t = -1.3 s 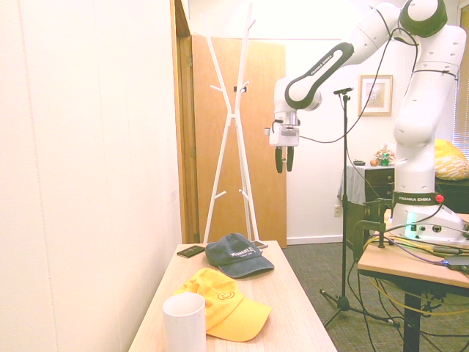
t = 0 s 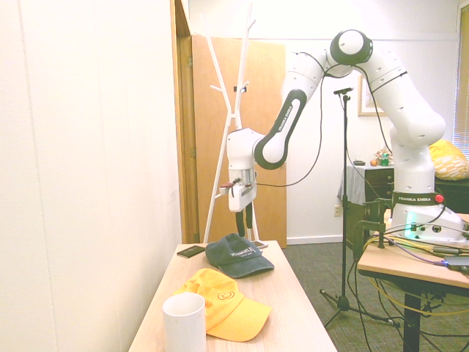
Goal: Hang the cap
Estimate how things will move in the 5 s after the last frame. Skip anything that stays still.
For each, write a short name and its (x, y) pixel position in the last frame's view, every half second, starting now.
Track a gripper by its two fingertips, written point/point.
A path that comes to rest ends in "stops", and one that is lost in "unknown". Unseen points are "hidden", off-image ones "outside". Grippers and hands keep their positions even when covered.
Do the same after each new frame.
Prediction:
dark blue baseball cap: (237, 256) (237, 256) (237, 256) (237, 256) (237, 254) (235, 248) (232, 221) (231, 172) (230, 119) (236, 79) (246, 72)
robot gripper: (242, 237)/(249, 228) (240, 242)/(246, 233) (238, 246)/(243, 238) (240, 246)/(242, 242) (240, 245)/(241, 243) (237, 229)/(238, 228) (234, 200)/(235, 198) (233, 154)/(234, 153) (231, 103)/(232, 102) (237, 65)/(238, 64) (248, 58)/(249, 57)

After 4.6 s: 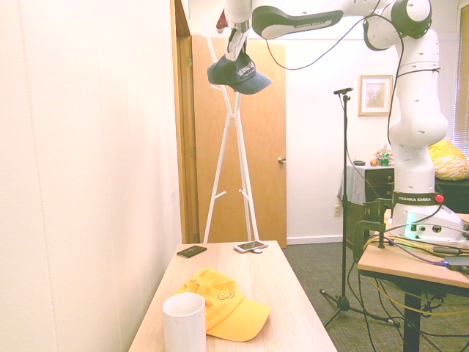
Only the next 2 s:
dark blue baseball cap: (238, 73) (248, 71) (245, 100) (244, 103) (243, 109)
robot gripper: (240, 59)/(240, 58) (251, 57)/(251, 56) (253, 89)/(254, 89) (249, 90)/(257, 88) (246, 91)/(258, 89)

